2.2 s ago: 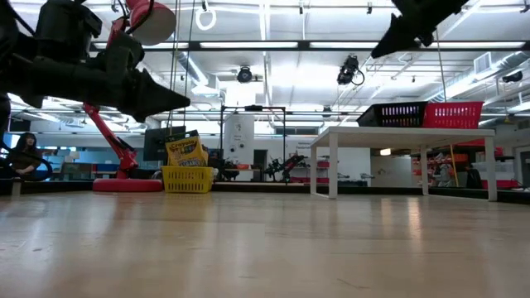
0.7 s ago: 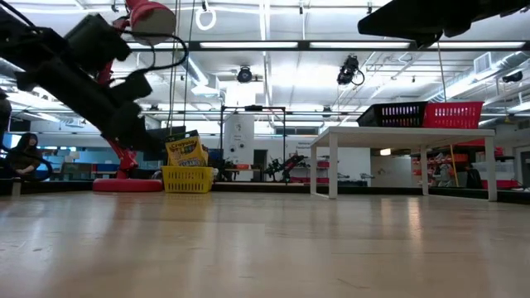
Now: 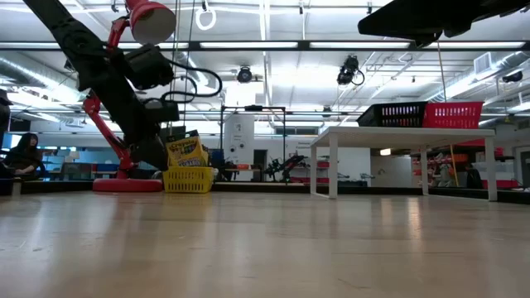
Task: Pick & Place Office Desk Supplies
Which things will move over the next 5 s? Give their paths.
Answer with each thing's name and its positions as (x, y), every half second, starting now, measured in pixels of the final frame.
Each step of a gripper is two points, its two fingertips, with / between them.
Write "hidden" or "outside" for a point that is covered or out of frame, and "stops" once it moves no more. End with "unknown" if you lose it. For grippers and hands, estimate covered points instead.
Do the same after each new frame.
yellow plastic basket: (188, 179) (188, 179) (190, 178) (191, 177) (209, 176) (236, 175) (264, 176) (275, 180) stops
yellow Crayola marker box: (186, 159) (188, 159) (190, 158) (193, 157) (210, 154) (236, 150) (264, 148) (277, 151) stops
robot's left gripper: (164, 162)/(166, 170) (171, 167)/(171, 176) (169, 173)/(169, 177) (171, 174)/(171, 175) (190, 163)/(190, 164) (210, 157)/(210, 158) (244, 169)/(243, 170) (262, 159)/(262, 160) (256, 109)/(249, 105) (204, 58)/(200, 54) (195, 65)/(193, 61)
robot's right gripper: (360, 26)/(360, 27) (360, 27)/(360, 28) (360, 27)/(360, 28) (360, 27)/(360, 28) (360, 27)/(360, 28) (361, 31)/(361, 31) (361, 31)/(361, 31) (363, 33)/(363, 33) (339, 89)/(339, 90) (289, 147)/(290, 142) (284, 165)/(283, 155)

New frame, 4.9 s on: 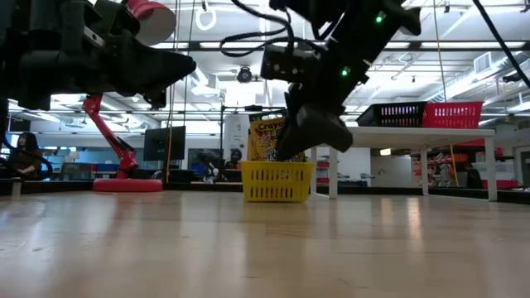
yellow plastic basket: (277, 180) (277, 180) (277, 180) (278, 177) (280, 163) (276, 133) (269, 96) (281, 74) (315, 82) (336, 103) (343, 112)
yellow Crayola marker box: (278, 151) (278, 151) (278, 151) (279, 148) (280, 133) (277, 103) (273, 66) (283, 46) (317, 56) (337, 82) (343, 92)
robot's right gripper: (279, 159)/(278, 149) (285, 178)/(284, 169) (282, 173)/(282, 172) (284, 172)/(283, 172) (285, 152)/(285, 151) (289, 135)/(289, 135) (278, 81)/(278, 80) (288, 54)/(288, 53) (323, 63)/(323, 62) (343, 92)/(343, 92) (349, 100)/(349, 100)

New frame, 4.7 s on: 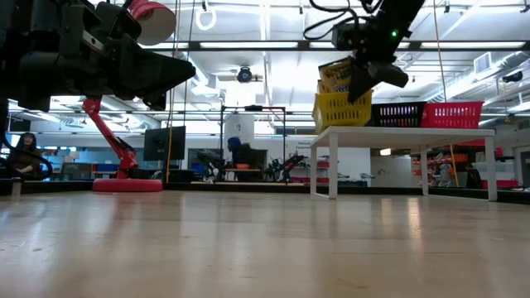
robot's left gripper: (195, 70)/(192, 66) (195, 70)/(192, 66) (195, 70)/(192, 66) (195, 70)/(192, 66) (198, 75)/(196, 72) (187, 77)/(187, 77) (177, 84)/(177, 84) (160, 94)/(160, 94) (161, 71)/(161, 71) (149, 74)/(149, 74) (142, 64)/(142, 64)
robot's right gripper: (348, 99)/(348, 99) (349, 100)/(349, 100) (352, 104)/(351, 103) (352, 105)/(350, 101) (353, 79)/(352, 73) (351, 63)/(350, 63) (396, 65)/(396, 65) (423, 63)/(422, 63) (417, 71)/(417, 71) (413, 77)/(413, 77) (407, 86)/(407, 86)

